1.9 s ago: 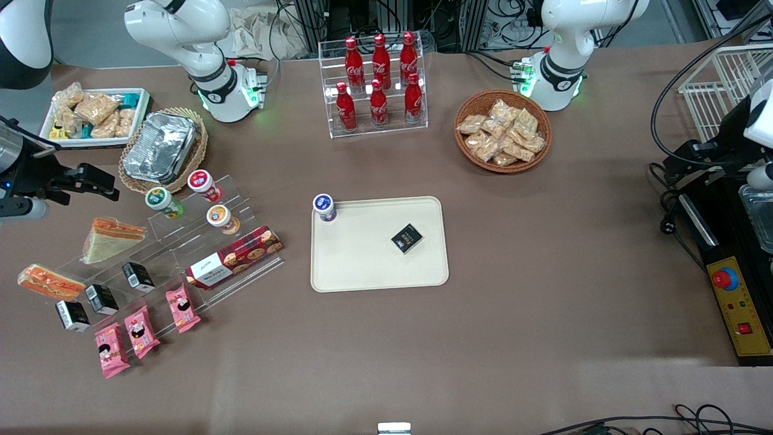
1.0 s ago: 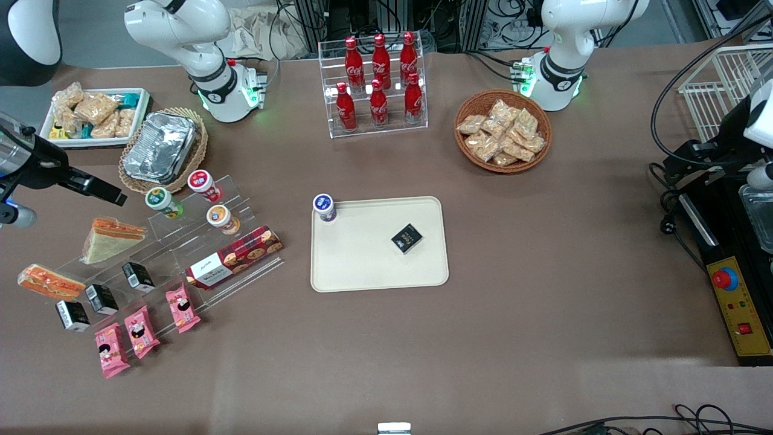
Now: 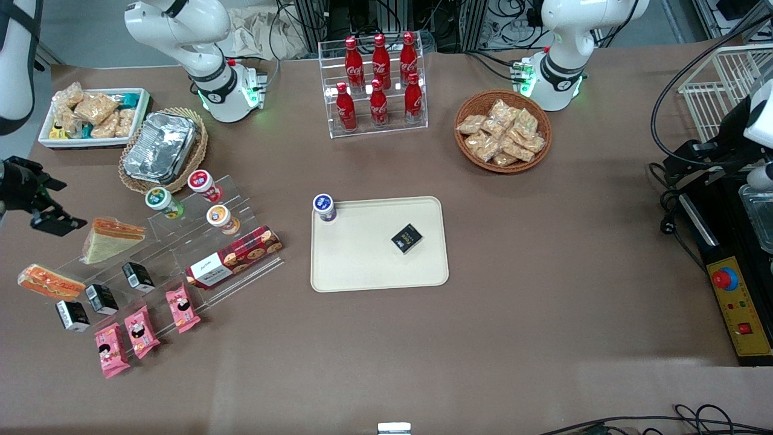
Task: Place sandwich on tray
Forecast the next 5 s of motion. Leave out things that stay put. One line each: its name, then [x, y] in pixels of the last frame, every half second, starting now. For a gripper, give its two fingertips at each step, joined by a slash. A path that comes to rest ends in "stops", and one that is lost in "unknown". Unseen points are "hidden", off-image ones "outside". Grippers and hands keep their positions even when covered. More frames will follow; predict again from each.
wrapped triangular sandwich: [51, 283] [51, 283] [51, 283] [51, 283] [51, 283] [51, 283] [52, 286] [41, 293] [15, 299] [49, 288] [129, 264]
gripper: [64, 190]/[82, 225] [30, 208]/[24, 249] [22, 228]/outside [25, 246]/outside [39, 254]/[4, 285] [49, 260]/[15, 291] [59, 270]/[31, 296] [47, 286]/[33, 298] outside [38, 292]/[32, 301] [128, 269]/[128, 278]

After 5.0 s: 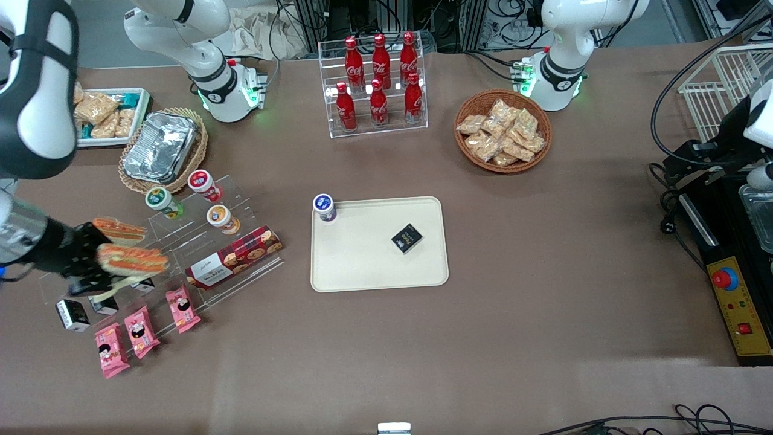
wrapped triangular sandwich: [128, 265] [168, 253] [209, 259] [298, 243] [370, 244] [374, 254] [370, 260] stops
gripper: [126, 270]/[126, 279] [174, 252]/[180, 257] [202, 246]/[212, 244] [285, 227]/[293, 223] [352, 234]/[356, 228] [372, 253]/[374, 247] [366, 264]/[368, 258] [366, 264]/[367, 258] [366, 269]/[371, 251] [361, 281]/[371, 251] [271, 284]/[300, 256]

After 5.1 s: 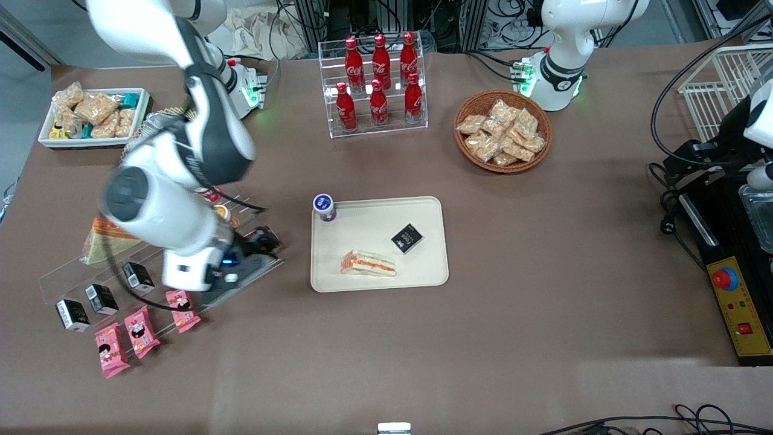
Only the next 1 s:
gripper: [240, 281]/[274, 257] [114, 263]/[155, 247] [21, 210]/[66, 199]

